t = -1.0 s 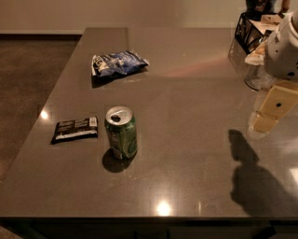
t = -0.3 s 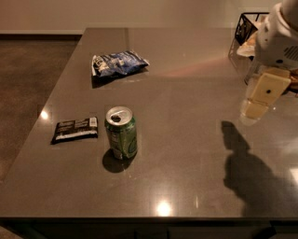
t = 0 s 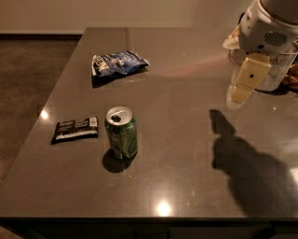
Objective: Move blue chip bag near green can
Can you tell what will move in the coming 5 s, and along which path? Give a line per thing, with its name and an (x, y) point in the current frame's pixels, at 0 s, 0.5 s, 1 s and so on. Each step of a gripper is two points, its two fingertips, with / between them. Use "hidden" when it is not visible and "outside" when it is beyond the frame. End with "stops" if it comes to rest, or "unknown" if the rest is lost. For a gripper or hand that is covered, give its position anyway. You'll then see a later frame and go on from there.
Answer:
blue chip bag: (119, 64) (119, 64) (119, 64) (119, 64) (119, 64) (119, 64) (119, 64) (117, 65) (110, 66) (112, 68) (117, 70)
robot gripper: (232, 106)/(224, 46) (202, 95)/(200, 44) (174, 88)/(174, 45) (150, 82)/(153, 46) (134, 76)/(140, 44) (121, 71)/(131, 43) (116, 71)/(128, 45) (117, 73)/(126, 50) (121, 72)/(126, 54) (126, 68)/(128, 59) (133, 65)/(134, 58)

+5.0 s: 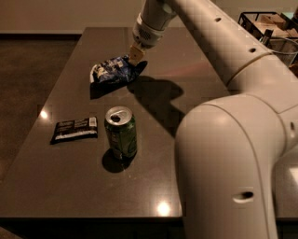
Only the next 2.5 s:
blue chip bag: (117, 70) (130, 76) (140, 82) (146, 89) (149, 98) (149, 103)
green soda can: (121, 133) (121, 133) (121, 133) (121, 133) (119, 135) (117, 138)
robot gripper: (133, 65)/(134, 58) (145, 70)/(146, 63) (156, 75)/(157, 68) (165, 83)/(165, 75) (167, 89)/(167, 81) (167, 92)/(166, 84)

